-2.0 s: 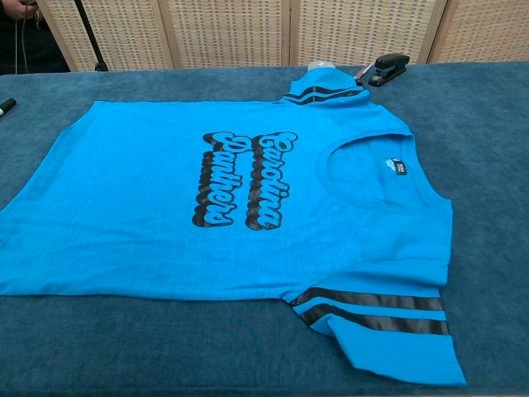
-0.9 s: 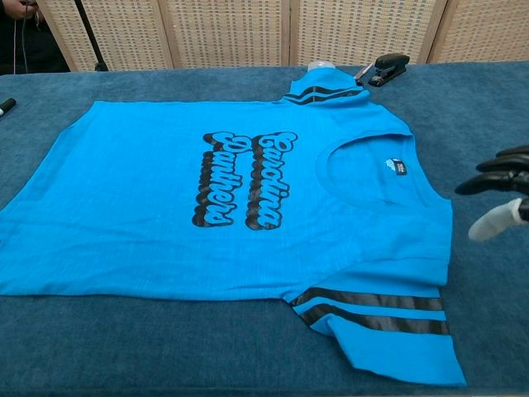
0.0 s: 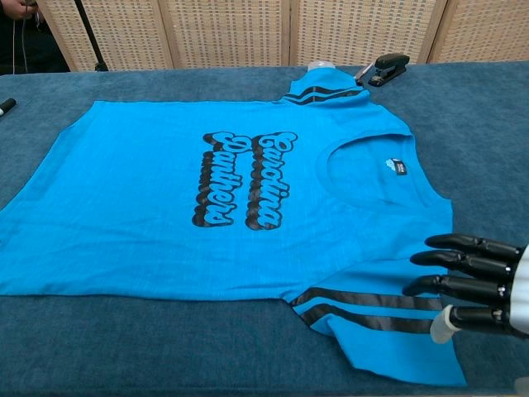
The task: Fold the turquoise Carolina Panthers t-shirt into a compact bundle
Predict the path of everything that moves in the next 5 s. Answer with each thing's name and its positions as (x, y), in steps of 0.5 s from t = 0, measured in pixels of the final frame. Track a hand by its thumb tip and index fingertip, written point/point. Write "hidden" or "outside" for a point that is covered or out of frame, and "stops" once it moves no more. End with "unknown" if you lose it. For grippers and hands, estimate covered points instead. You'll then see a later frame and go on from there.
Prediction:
right robot hand: (516, 385)/(437, 340) (499, 389)/(427, 346) (473, 356)/(407, 318) (451, 347)/(387, 309) (433, 334)/(372, 298) (420, 323)/(381, 305) (418, 323)/(404, 316) (421, 328)/(414, 320) (427, 322)/(420, 315) (430, 318)/(424, 311) (432, 316)/(424, 309)

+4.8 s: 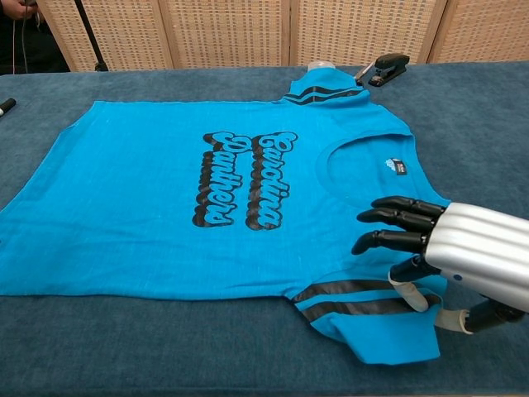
turquoise Carolina Panthers t-shirt: (245, 210) (245, 210) (245, 210) (245, 210) (245, 210) (245, 210) (246, 216) (247, 236) (248, 252) (249, 264) (251, 272)
left robot hand: outside outside (0, 276)/(1, 241) (0, 271)/(1, 247) (0, 266)/(0, 251) (0, 265)/(0, 251) outside outside outside outside outside
right robot hand: (431, 317)/(424, 309) (432, 316)/(424, 308) (432, 315)/(424, 307) (432, 314)/(425, 306) (432, 314)/(425, 306) (433, 318)/(426, 309) (442, 347)/(437, 339) (473, 381)/(463, 378) (504, 395)/(492, 395) (524, 395)/(514, 395) (527, 395)/(521, 395)

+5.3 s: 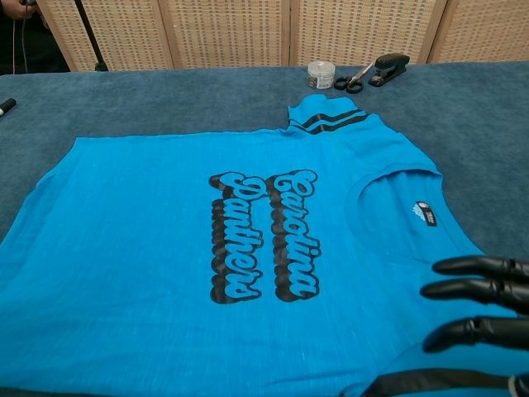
turquoise Carolina Panthers t-shirt: (252, 272) (266, 218) (259, 187) (255, 169) (255, 163) (257, 162) stops
left robot hand: outside outside (24, 110)/(33, 99) (45, 98)/(52, 87) (59, 99)/(65, 89) (71, 108)/(75, 90) (73, 115)/(71, 61) (55, 108)/(52, 50) (48, 104)/(46, 45) (26, 112)/(29, 47) (10, 122)/(17, 50)
right robot hand: (527, 395)/(522, 395) (514, 218)/(499, 208) (432, 113)/(419, 99) (384, 81)/(375, 68) (370, 76)/(365, 63) (371, 77)/(368, 64) (368, 85)/(368, 70) (365, 78)/(367, 58) (373, 77)/(381, 28) (380, 77)/(379, 17) (384, 81)/(374, 15)

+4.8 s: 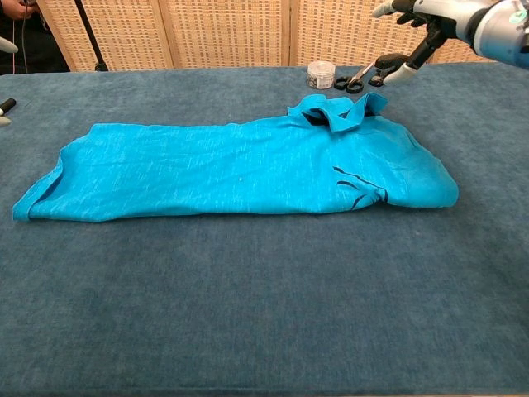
turquoise Carolina Panthers t-shirt: (260, 165) (260, 165) (260, 165) (260, 165) (260, 165) (260, 165) (260, 165) (260, 164) (236, 168) (194, 174) (142, 184)
left robot hand: (10, 122)/(17, 50) outside (0, 213)/(19, 144) (10, 222)/(30, 159) (29, 222)/(48, 169) (40, 213)/(59, 177) (45, 204)/(48, 189) (43, 199)/(44, 189) outside outside outside

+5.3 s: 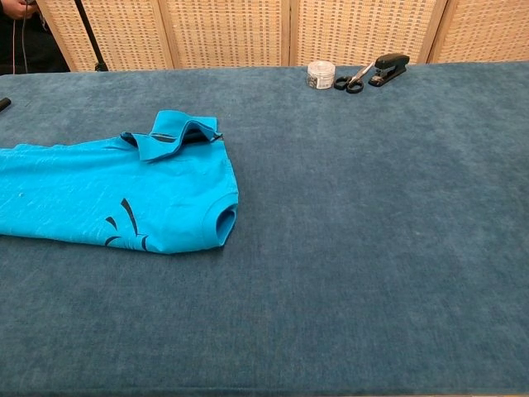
turquoise Carolina Panthers t-shirt: (118, 189) (115, 190) (115, 190) (113, 179) (129, 186) (131, 194) (133, 197) stops
left robot hand: outside outside outside outside (122, 138)/(134, 120) (160, 208)/(173, 194) (168, 200)/(195, 105) (130, 153)/(154, 69) (125, 147)/(144, 92) (133, 153)/(149, 116) (144, 159)/(158, 132)

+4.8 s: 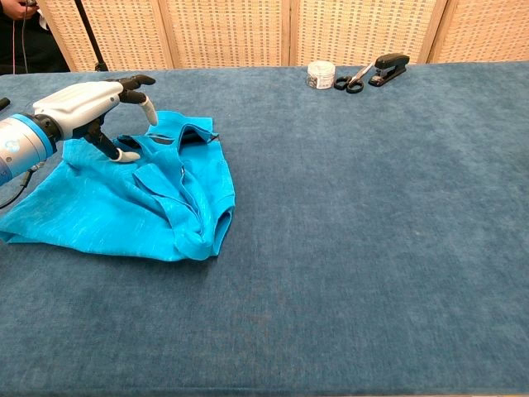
left robot hand: (139, 156)/(155, 125) (151, 162)/(164, 141) (151, 156)/(157, 148) (149, 136)/(154, 130) (147, 124)/(156, 107) (147, 105)/(153, 67) (154, 120)/(167, 65) (141, 167)/(170, 112) (145, 171)/(175, 118) (140, 179)/(174, 131) (134, 184)/(170, 140)

